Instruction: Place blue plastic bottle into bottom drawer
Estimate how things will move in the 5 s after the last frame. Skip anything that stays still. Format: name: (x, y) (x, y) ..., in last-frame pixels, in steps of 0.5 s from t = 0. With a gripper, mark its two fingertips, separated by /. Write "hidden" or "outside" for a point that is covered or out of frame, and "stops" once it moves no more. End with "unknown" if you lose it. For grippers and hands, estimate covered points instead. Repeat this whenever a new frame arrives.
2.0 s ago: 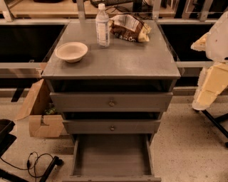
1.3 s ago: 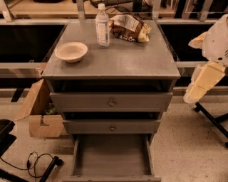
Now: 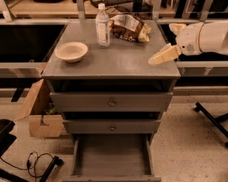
clear plastic bottle with blue label: (103, 27) (103, 27) (103, 27) (103, 27) (103, 27) (103, 27) (103, 27) (101, 26) (101, 25) (106, 21) (120, 9)
robot gripper: (150, 62)/(170, 26) (144, 57)/(165, 23) (130, 43)/(153, 15) (118, 33)/(140, 9) (106, 29)/(126, 10) (97, 27)/(116, 11) (89, 25)/(107, 13) (89, 24)/(103, 14) (90, 22)/(100, 16) (92, 21)/(98, 16) outside

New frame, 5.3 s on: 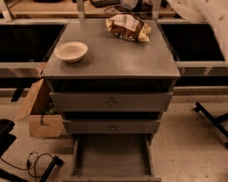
clear plastic bottle with blue label: (130, 1) (128, 2) (128, 18) (138, 64) (136, 92) (129, 108) (127, 118) (123, 131) (119, 141) (117, 142) (109, 141)
robot gripper: outside outside (117, 3)/(135, 1) (126, 57)/(144, 50) (124, 89)/(140, 80) (118, 105)/(132, 95) (117, 116)/(129, 106) (115, 130)/(125, 119) (112, 142)/(121, 130) (109, 142)/(118, 130) (102, 142)/(111, 130)

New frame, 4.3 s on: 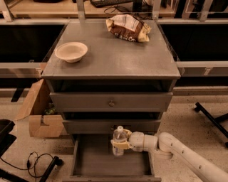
clear plastic bottle with blue label: (119, 142) (112, 141) (103, 143) (96, 146) (92, 150) (89, 153) (88, 155) (88, 155) (87, 155) stops
robot gripper: (112, 142)/(121, 130) (105, 142)/(113, 130) (97, 145)/(104, 133) (90, 149)/(96, 137) (86, 152)/(92, 140) (83, 156)/(88, 144) (82, 157)/(87, 145) (82, 157)/(87, 145) (82, 160)/(87, 144) (83, 165)/(86, 142) (84, 167)/(88, 141)

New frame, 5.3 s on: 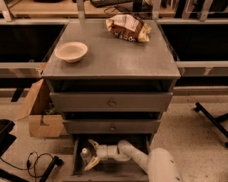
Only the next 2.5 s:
robot gripper: (86, 169)/(89, 140) (98, 165)/(104, 137) (105, 163)/(114, 136) (110, 161)/(121, 135) (114, 161)/(125, 134) (116, 162)/(127, 134)

